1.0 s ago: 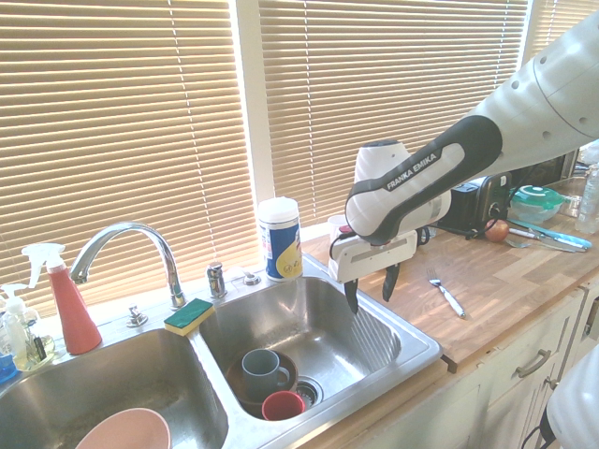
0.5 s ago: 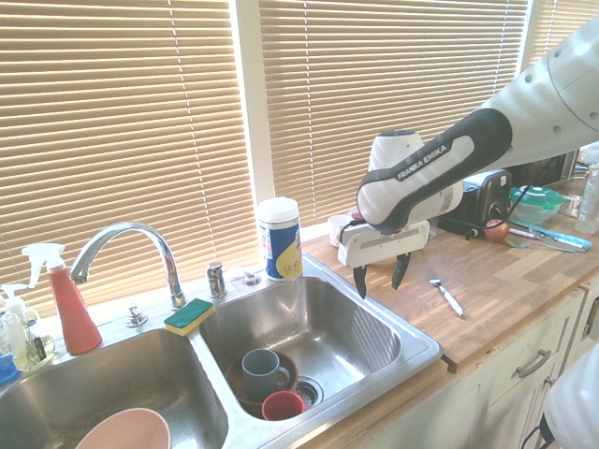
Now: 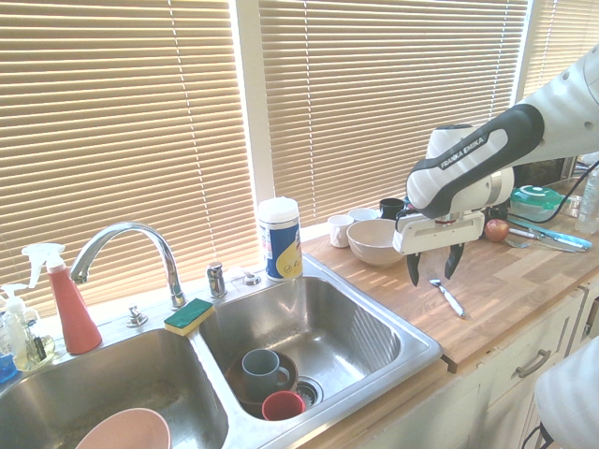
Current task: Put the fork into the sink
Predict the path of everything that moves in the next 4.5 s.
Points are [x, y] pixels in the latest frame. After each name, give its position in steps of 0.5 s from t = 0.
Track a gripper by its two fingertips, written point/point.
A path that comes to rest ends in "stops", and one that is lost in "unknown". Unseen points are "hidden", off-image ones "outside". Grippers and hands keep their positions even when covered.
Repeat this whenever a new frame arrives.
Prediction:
white-handled fork: [446, 294] [446, 294] [446, 294] [445, 295] [443, 296] [390, 271] [341, 257] [319, 311] [320, 350] [315, 372]
robot gripper: [416, 286]/[447, 279] [438, 302]/[470, 297] [436, 307]/[468, 301] [442, 306]/[462, 302] [448, 306]/[456, 303] [395, 280]/[403, 276] [345, 265]/[353, 260] [324, 321]/[332, 315] [325, 358]/[332, 352] [323, 382]/[330, 377]

